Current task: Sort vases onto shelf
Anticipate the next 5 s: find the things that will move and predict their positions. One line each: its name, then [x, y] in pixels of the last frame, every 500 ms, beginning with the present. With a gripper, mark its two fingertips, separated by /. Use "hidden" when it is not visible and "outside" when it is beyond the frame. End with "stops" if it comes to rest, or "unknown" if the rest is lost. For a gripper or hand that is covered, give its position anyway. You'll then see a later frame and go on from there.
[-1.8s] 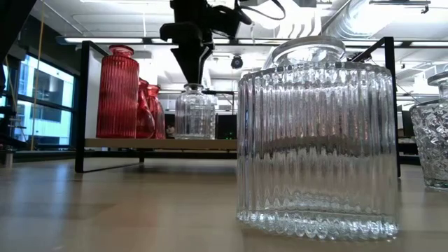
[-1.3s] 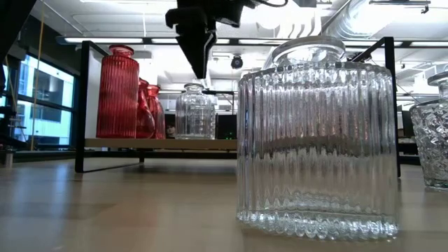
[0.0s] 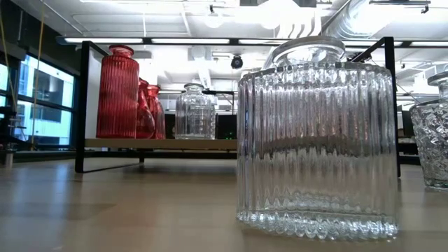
clear ribbed oval vase: [318, 140] [318, 140] [318, 140] [318, 140] [318, 140] [291, 117] [240, 75] [239, 74] [255, 88] [265, 101] [261, 111]
robot's right gripper: outside outside outside/[329, 32] [297, 38]/[316, 88] [296, 75]/[317, 118] [297, 103]/[298, 107] [245, 75]/[245, 75] [261, 25]/[262, 25] [273, 64]/[272, 64] [267, 85]/[267, 85] [264, 99]/[264, 99]

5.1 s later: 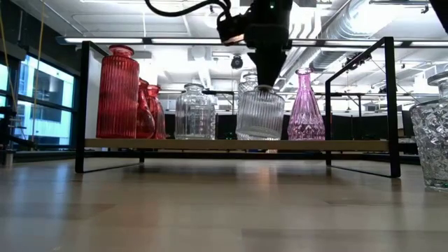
clear ribbed oval vase: [260, 114] [260, 116] [257, 116] [253, 116] [249, 116] stops
robot's right gripper: [263, 101]/[263, 101] [258, 103]/[259, 103] [252, 97]/[254, 97] [256, 93]/[258, 93] [244, 62]/[247, 62] outside/[278, 4] outside [447, 68]/outside outside outside outside

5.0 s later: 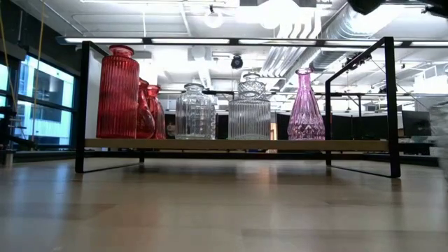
clear diamond-patterned wide vase: [447, 134] [447, 135] [447, 136] [447, 132] [447, 128] [383, 104] [276, 68] [256, 75] [258, 93] [258, 102] [259, 103]
robot's right gripper: outside outside outside outside outside [378, 46]/[378, 47] [268, 30]/[269, 32] [259, 47]/[259, 48] [262, 65]/[262, 66] [261, 77]/[261, 78] [257, 82]/[257, 83]

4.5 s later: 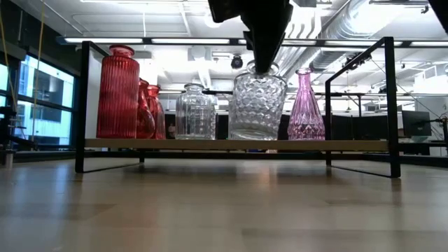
clear diamond-patterned wide vase: [258, 102] [259, 103] [260, 105] [259, 106] [258, 106] [257, 106] [251, 106] stops
robot's right gripper: [261, 77]/[261, 78] [257, 82]/[257, 83] [257, 82]/[259, 88] [254, 81]/[256, 87] [253, 79]/[256, 86] [253, 79]/[257, 85] [237, 57]/[242, 64] [202, 39]/[210, 48] outside outside outside

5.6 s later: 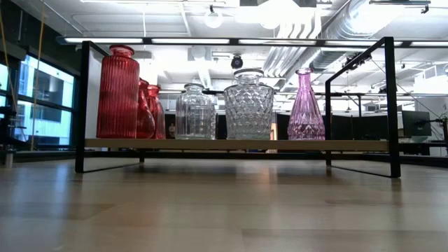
robot's left gripper: outside [137, 23]/[136, 13] [135, 21]/[132, 12] [136, 17]/[132, 6] [143, 11]/outside [144, 7]/outside outside outside outside stops
robot's right gripper: outside outside outside outside/[354, 2] outside outside outside outside outside outside outside

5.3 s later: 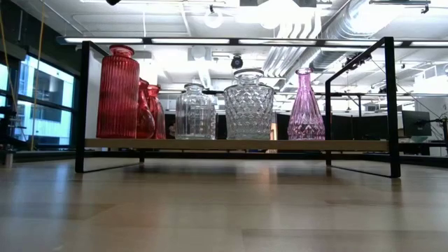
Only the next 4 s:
robot's right gripper: outside outside outside outside outside outside outside outside [225, 6]/[225, 6]

